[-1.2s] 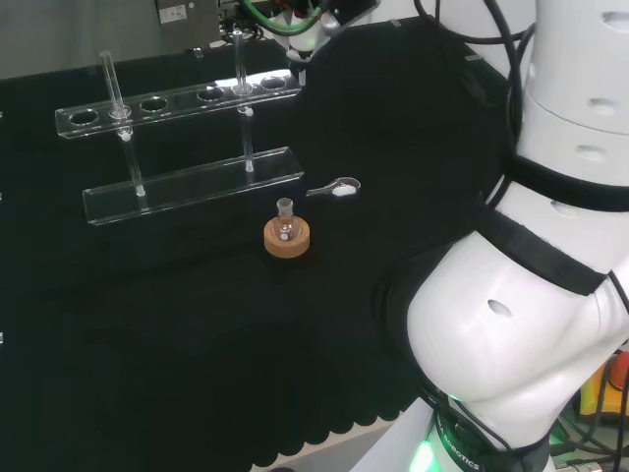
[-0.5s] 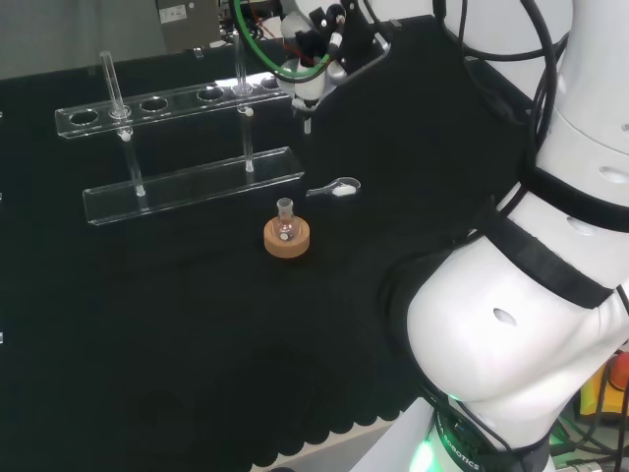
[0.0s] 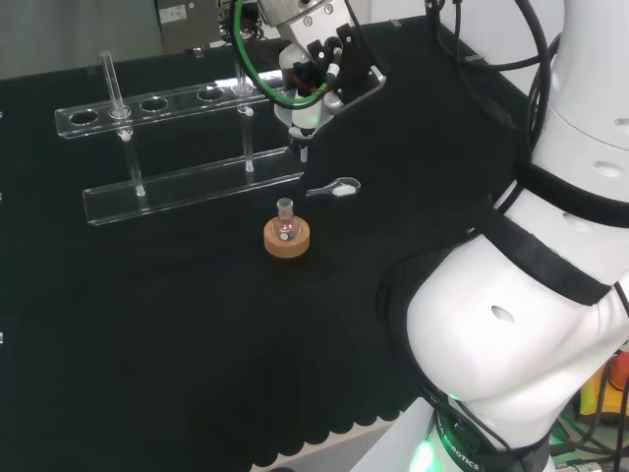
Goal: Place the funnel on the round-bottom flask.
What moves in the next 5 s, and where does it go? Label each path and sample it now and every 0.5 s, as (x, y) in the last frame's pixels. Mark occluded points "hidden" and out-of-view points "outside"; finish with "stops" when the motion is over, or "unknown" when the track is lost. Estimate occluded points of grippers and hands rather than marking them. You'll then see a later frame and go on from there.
translucent plastic funnel: (303, 125) (293, 139) (284, 154) (281, 161) (283, 163) (282, 168) (281, 172) (282, 175) stops
robot's hand: (297, 120) (291, 133) (275, 154) (274, 158) (277, 158) (276, 162) (273, 168) (274, 170) stops

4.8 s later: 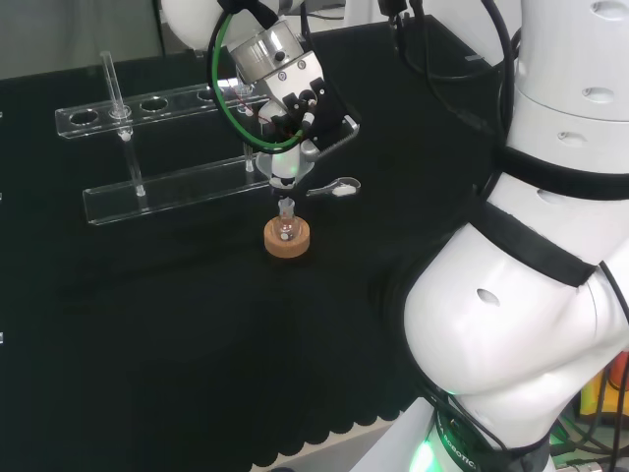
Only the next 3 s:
robot's hand: (277, 174) (276, 176) (277, 179) (287, 176) (283, 173) (281, 168) (272, 150)

